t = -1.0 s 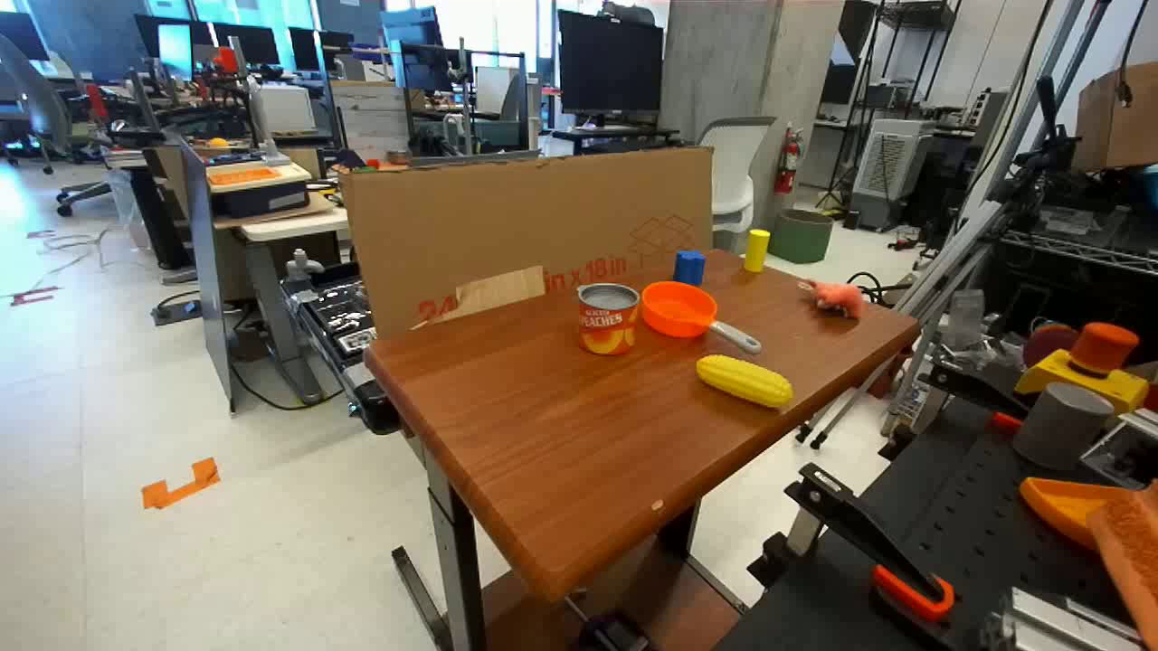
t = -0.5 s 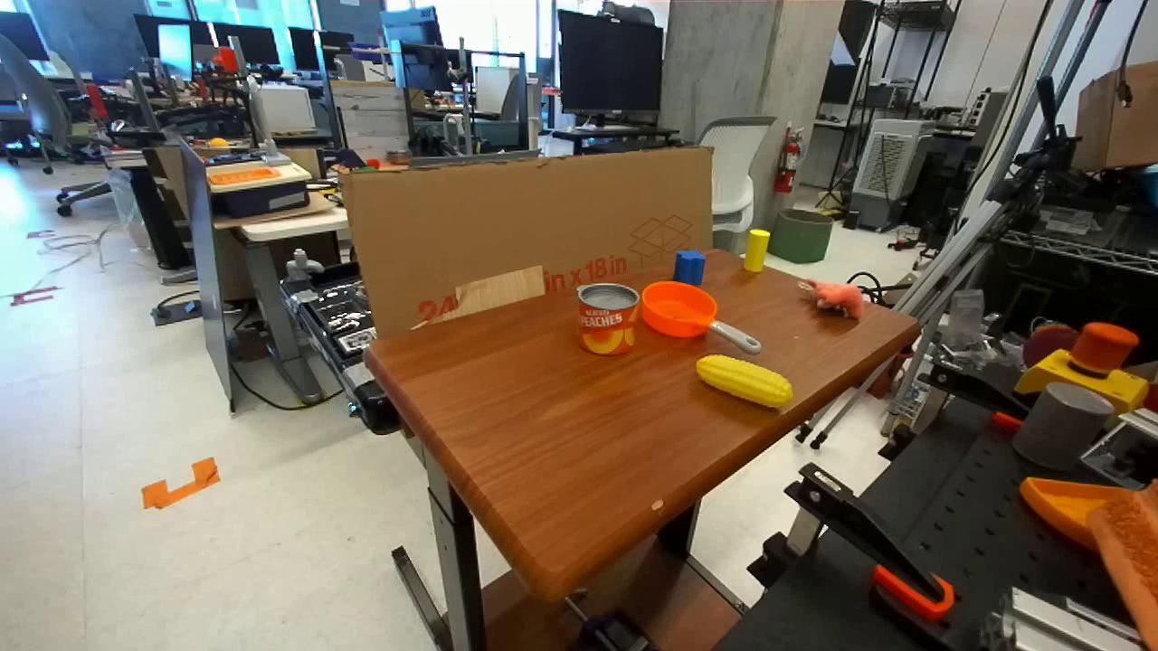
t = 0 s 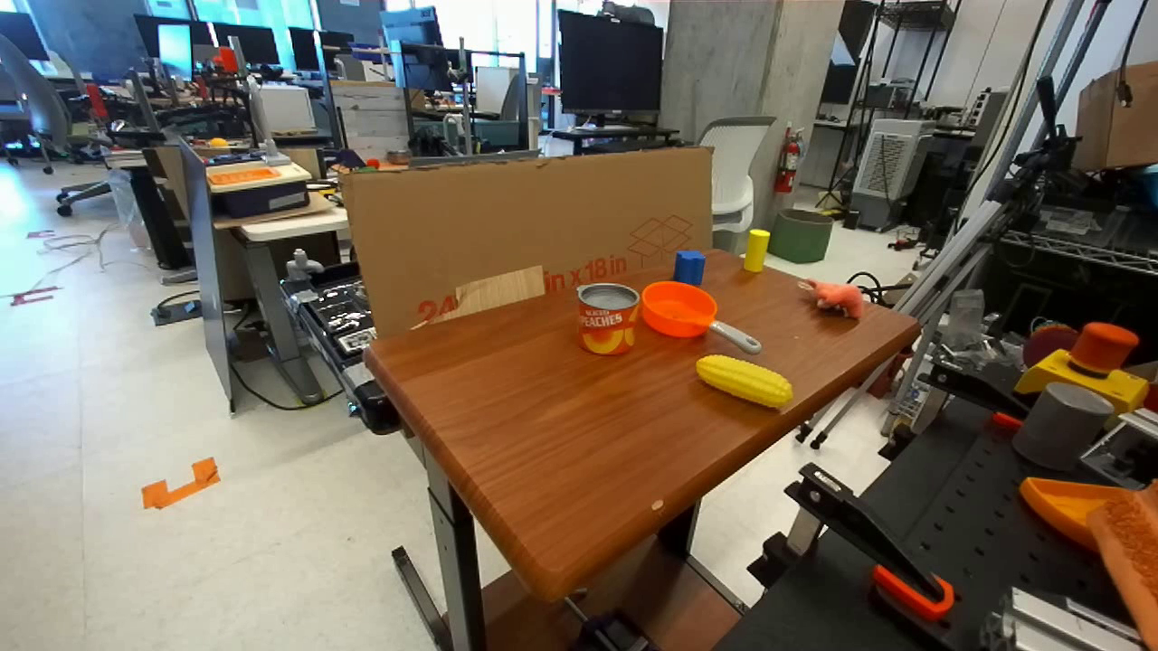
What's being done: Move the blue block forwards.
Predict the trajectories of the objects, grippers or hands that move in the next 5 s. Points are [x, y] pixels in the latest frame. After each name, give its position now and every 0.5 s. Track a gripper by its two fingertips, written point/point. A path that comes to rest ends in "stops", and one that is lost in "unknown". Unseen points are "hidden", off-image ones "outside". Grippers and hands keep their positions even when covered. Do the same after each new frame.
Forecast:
blue block: [689, 269] [689, 269] [689, 269] [689, 269] [689, 269] [689, 269] [689, 269] [689, 269] [687, 271] [673, 257] [656, 237]
gripper: outside outside outside [908, 2]/outside [774, 79]/[717, 78] [748, 179]/[695, 182] [702, 218]/[651, 217] [691, 253]/[640, 252] [698, 270]/[645, 269] [679, 268]/[654, 266] [650, 227]/[638, 224]

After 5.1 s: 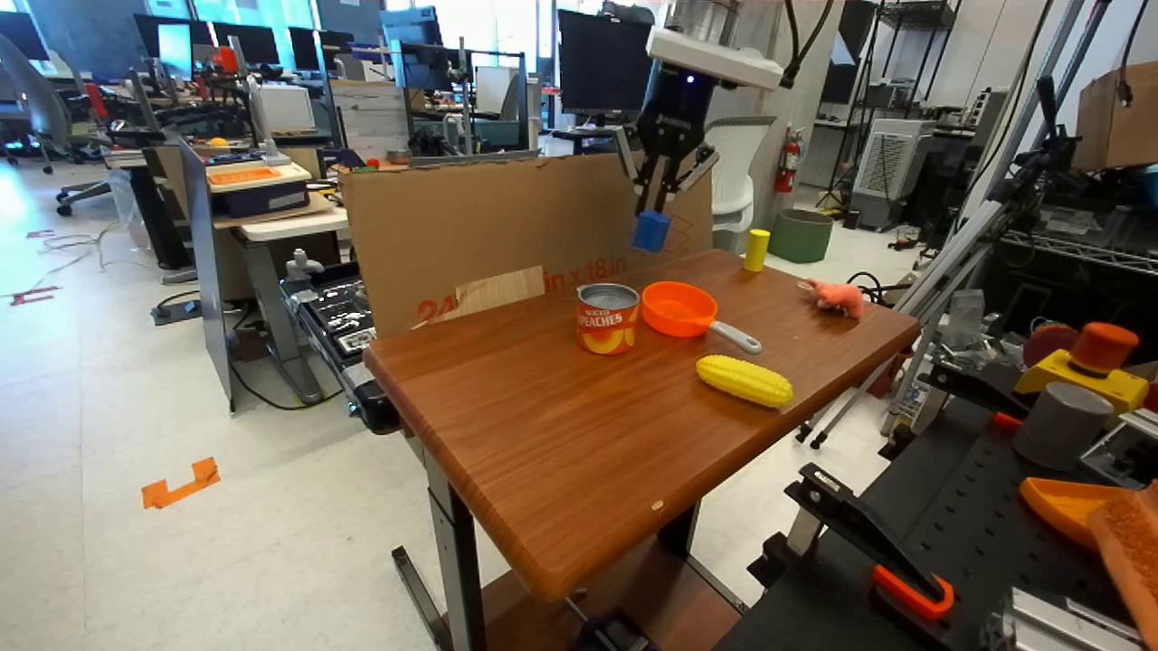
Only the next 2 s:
blue block: [651, 231] [770, 284] [843, 316] [852, 328] [859, 338]
gripper: [653, 221]/[640, 219] [771, 275]/[756, 276] [833, 302]/[820, 306] [852, 313]/[829, 321] [843, 287]/[791, 306]

